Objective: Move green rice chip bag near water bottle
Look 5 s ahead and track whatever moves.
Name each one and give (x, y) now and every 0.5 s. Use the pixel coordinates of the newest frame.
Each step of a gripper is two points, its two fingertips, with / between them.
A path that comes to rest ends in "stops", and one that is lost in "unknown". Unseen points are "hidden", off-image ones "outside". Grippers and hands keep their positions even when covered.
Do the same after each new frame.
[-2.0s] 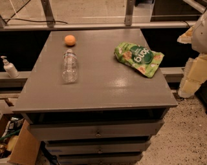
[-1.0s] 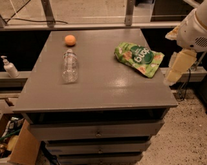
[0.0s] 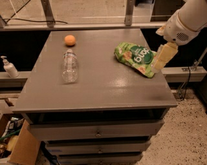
green rice chip bag: (138, 59) (138, 59) (138, 59) (138, 59) (138, 59) (137, 59) (137, 59) (137, 58) (131, 54) (124, 46) (116, 42)
robot gripper: (154, 71)/(156, 33) (147, 70)/(152, 34) (141, 68)/(148, 35) (136, 68)/(144, 38) (133, 69)/(139, 44) (131, 67)/(136, 48) (131, 63)/(134, 54) (131, 62)/(133, 55) (127, 54)/(129, 48) (120, 45)/(122, 39) (113, 41)/(114, 34)

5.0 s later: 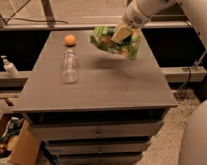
green rice chip bag: (116, 42) (110, 44) (107, 48) (104, 51) (101, 54) (99, 58) (99, 61) stops
robot gripper: (113, 41)/(114, 34) (107, 43)/(108, 37) (103, 47)/(105, 40) (100, 50)/(102, 43) (98, 53)/(99, 47) (96, 57)/(97, 50) (95, 60)/(96, 53) (95, 61)/(96, 54) (95, 62)/(96, 55) (95, 69)/(97, 48) (98, 72)/(99, 41)

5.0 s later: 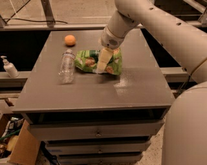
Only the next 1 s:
robot gripper: (98, 72)/(99, 41) (108, 69)/(109, 38) (124, 64)/(125, 34)

